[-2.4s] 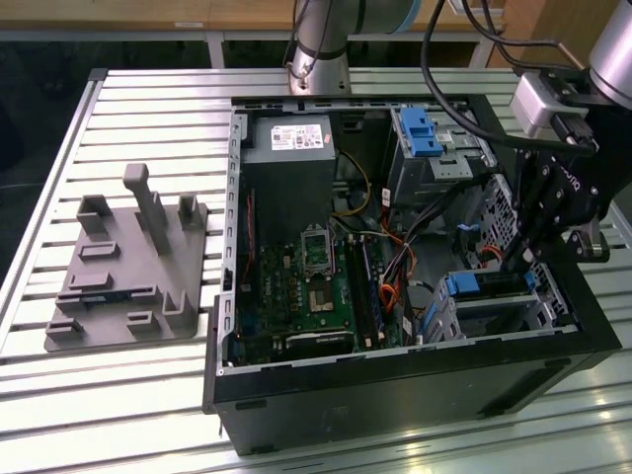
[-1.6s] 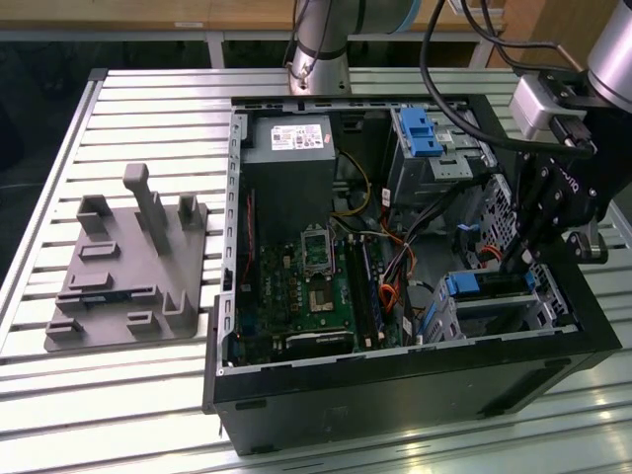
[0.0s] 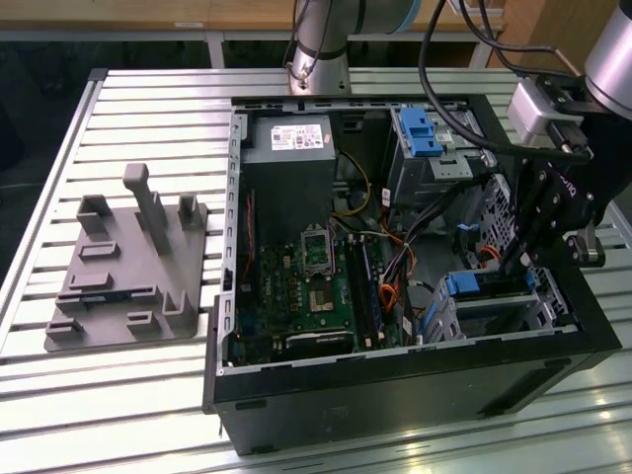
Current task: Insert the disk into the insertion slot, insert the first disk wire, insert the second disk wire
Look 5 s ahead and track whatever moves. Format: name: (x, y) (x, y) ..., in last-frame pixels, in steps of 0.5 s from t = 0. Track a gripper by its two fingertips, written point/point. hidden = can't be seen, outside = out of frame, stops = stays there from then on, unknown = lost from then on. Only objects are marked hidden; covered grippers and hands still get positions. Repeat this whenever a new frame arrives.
gripper: (514, 237)/(517, 241) (514, 238)/(517, 242) (513, 239)/(516, 243) (514, 242)/(517, 246) (512, 238)/(519, 248) (514, 220)/(529, 240) (521, 205)/(536, 225) (524, 199)/(539, 219) stops

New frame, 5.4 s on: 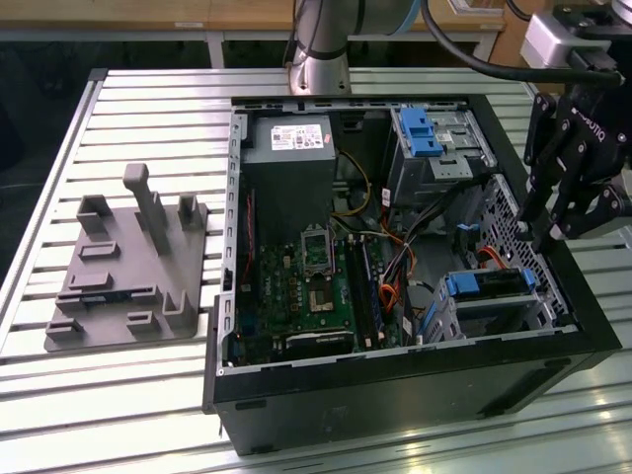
gripper: (527, 198)/(542, 218) (522, 199)/(536, 219) (508, 200)/(522, 219) (500, 200)/(514, 218) (493, 194)/(507, 212) (487, 191)/(502, 208) (489, 198)/(505, 214) (484, 202)/(501, 217) (477, 202)/(493, 217) (474, 204)/(491, 219) (473, 208)/(491, 221)

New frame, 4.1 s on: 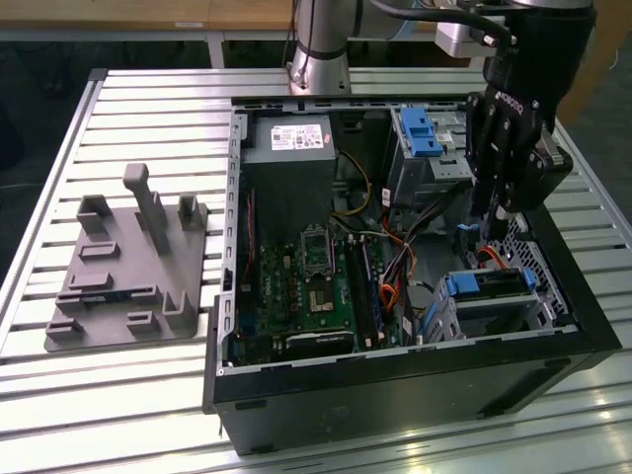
gripper: (476, 203)/(493, 217) (473, 205)/(491, 219) (473, 208)/(491, 222) (474, 212)/(492, 224) (473, 211)/(490, 223) (467, 213)/(485, 226) (468, 211)/(483, 221) (470, 213)/(481, 222) stops

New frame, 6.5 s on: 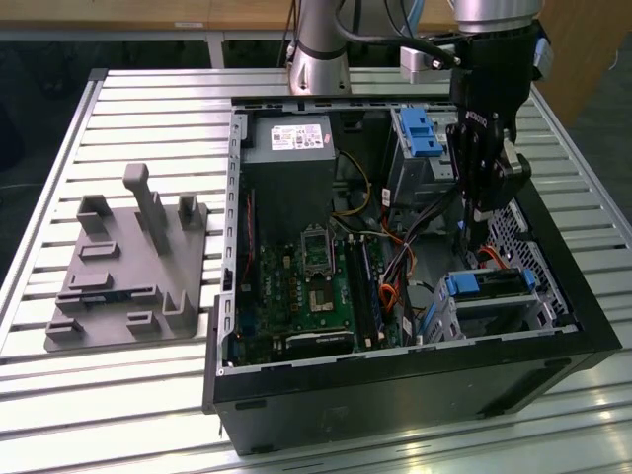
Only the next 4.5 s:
gripper: (474, 223)/(476, 224) (474, 223)/(476, 224) (473, 220)/(475, 222) (475, 215)/(477, 217) (475, 212)/(477, 214) (476, 210)/(478, 212) stops

